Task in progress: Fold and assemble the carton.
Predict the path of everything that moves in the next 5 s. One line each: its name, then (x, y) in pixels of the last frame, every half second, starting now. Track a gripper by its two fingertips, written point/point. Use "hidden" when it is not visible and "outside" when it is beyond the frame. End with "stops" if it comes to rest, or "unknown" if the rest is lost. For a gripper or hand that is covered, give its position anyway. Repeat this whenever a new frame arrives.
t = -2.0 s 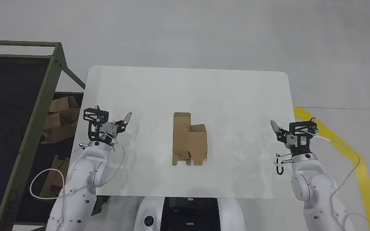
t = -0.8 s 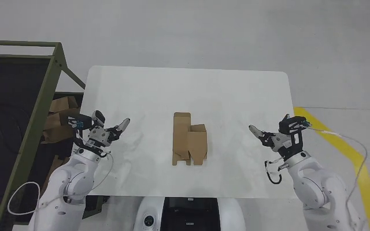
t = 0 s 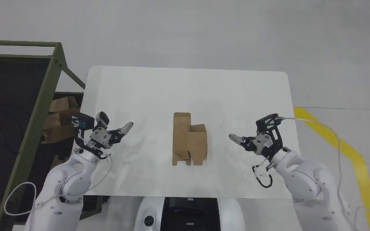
brown cardboard carton: (188, 140) (188, 140) (188, 140) (188, 140) (188, 140) (188, 140) (188, 140) (188, 140) (185, 137) (182, 133) (181, 131)
robot's left gripper: (105, 114)/(134, 125) (103, 115)/(132, 125) (111, 118)/(136, 127) (109, 119)/(133, 127) (108, 118)/(133, 125) (108, 117)/(134, 125) (108, 116)/(133, 125) (107, 116)/(133, 125) (108, 116)/(133, 125) (121, 122)/(137, 136) (122, 125)/(135, 141)
robot's right gripper: (228, 137)/(255, 123) (212, 144)/(234, 131) (205, 151)/(225, 139) (201, 150)/(217, 142) (197, 142)/(214, 138) (193, 143)/(211, 140) (190, 143)/(208, 141) (191, 143)/(201, 142) (195, 140)/(195, 140) (194, 137)/(195, 136) (195, 137)/(195, 137)

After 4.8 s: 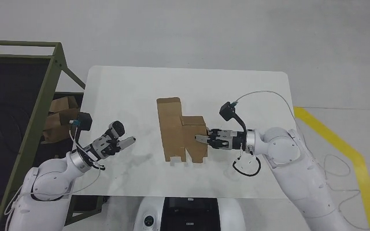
brown cardboard carton: (181, 132) (181, 131) (179, 121) (173, 126) (167, 132) (166, 132) (165, 128) (157, 116) (156, 113) (160, 107) (163, 102)
robot's left gripper: (122, 125)/(135, 141) (128, 127)/(140, 143) (144, 125)/(148, 144) (150, 130)/(153, 148) (154, 137)/(150, 153) (157, 138)/(156, 151) (159, 141)/(159, 142) (152, 125)/(152, 125) (151, 123)/(151, 124) (158, 119)/(158, 119) (163, 113)/(163, 113)
robot's right gripper: (195, 137)/(195, 137) (194, 137)/(194, 136) (193, 129)/(193, 129) (189, 131)/(189, 130) (183, 139)/(183, 138) (182, 139)/(182, 138) (183, 137)/(183, 136) (196, 133)/(200, 114) (200, 130)/(204, 112) (197, 127)/(203, 110) (185, 119)/(197, 105)

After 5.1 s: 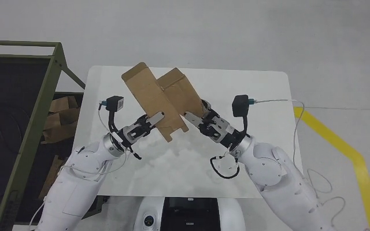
robot's right gripper: (184, 116)/(195, 104) (188, 107)/(188, 106) (189, 106)/(189, 106) (190, 105)/(190, 105) (191, 115)/(196, 102) (190, 109)/(194, 100) (192, 103)/(192, 102) (194, 102)/(194, 102) (190, 110)/(191, 103) (186, 113)/(189, 106) (187, 109)/(187, 109)

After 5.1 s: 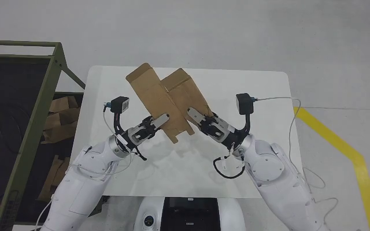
brown cardboard carton: (169, 102) (175, 101) (175, 108) (175, 114) (174, 116) (174, 118) (173, 115) (172, 111) (170, 107) (168, 102) (166, 99)
robot's left gripper: (169, 115)/(169, 115) (156, 105)/(147, 117) (148, 103)/(125, 115) (153, 105)/(130, 110) (153, 103)/(146, 105) (151, 105)/(150, 105) (150, 104)/(148, 105) (148, 104)/(148, 104) (142, 95)/(142, 95) (138, 91)/(137, 91) (137, 89)/(137, 89)
robot's right gripper: (188, 109)/(188, 109) (194, 107)/(195, 107) (196, 115)/(196, 115) (196, 117)/(196, 116) (196, 118)/(196, 118) (196, 120)/(196, 119) (197, 121)/(197, 121) (199, 126)/(198, 118) (221, 136)/(216, 111) (216, 133)/(209, 114) (207, 121)/(205, 115)

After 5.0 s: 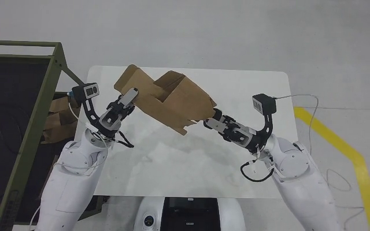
brown cardboard carton: (166, 99) (165, 98) (163, 101) (160, 104) (159, 101) (158, 100) (160, 100) (161, 98) stops
robot's left gripper: (137, 89)/(137, 89) (136, 87)/(135, 87) (135, 85)/(135, 85) (135, 83)/(135, 83) (134, 83)/(134, 83) (132, 82)/(132, 82) (136, 82)/(135, 82) (137, 80)/(137, 80) (136, 79)/(136, 79) (134, 79)/(134, 79) (133, 81)/(133, 81)
robot's right gripper: (207, 121)/(205, 115) (204, 119)/(204, 119) (199, 132)/(199, 131) (193, 139)/(193, 139) (198, 144)/(191, 130) (198, 136)/(192, 123) (198, 131)/(192, 120) (199, 125)/(193, 114) (198, 121)/(192, 112) (195, 122)/(188, 113) (195, 119)/(190, 111)

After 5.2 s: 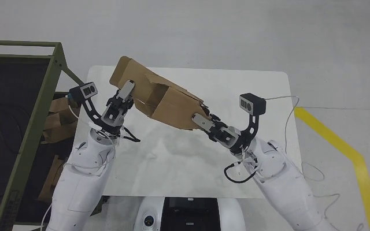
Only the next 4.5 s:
brown cardboard carton: (160, 97) (164, 99) (180, 109) (186, 121) (186, 129) (185, 128) (182, 131) (178, 135) stops
robot's left gripper: (133, 81)/(133, 81) (134, 81)/(132, 82) (129, 84)/(105, 94) (147, 108)/(111, 123) (159, 118)/(124, 132) (165, 121)/(131, 134) (171, 130)/(139, 143) (177, 131)/(144, 144) (176, 127)/(143, 143) (176, 129)/(148, 144)
robot's right gripper: (193, 116)/(192, 114) (194, 115)/(194, 115) (202, 115)/(202, 115) (201, 129)/(201, 129) (201, 135)/(201, 135) (200, 134)/(200, 134) (199, 135)/(198, 135) (194, 140)/(194, 140) stops

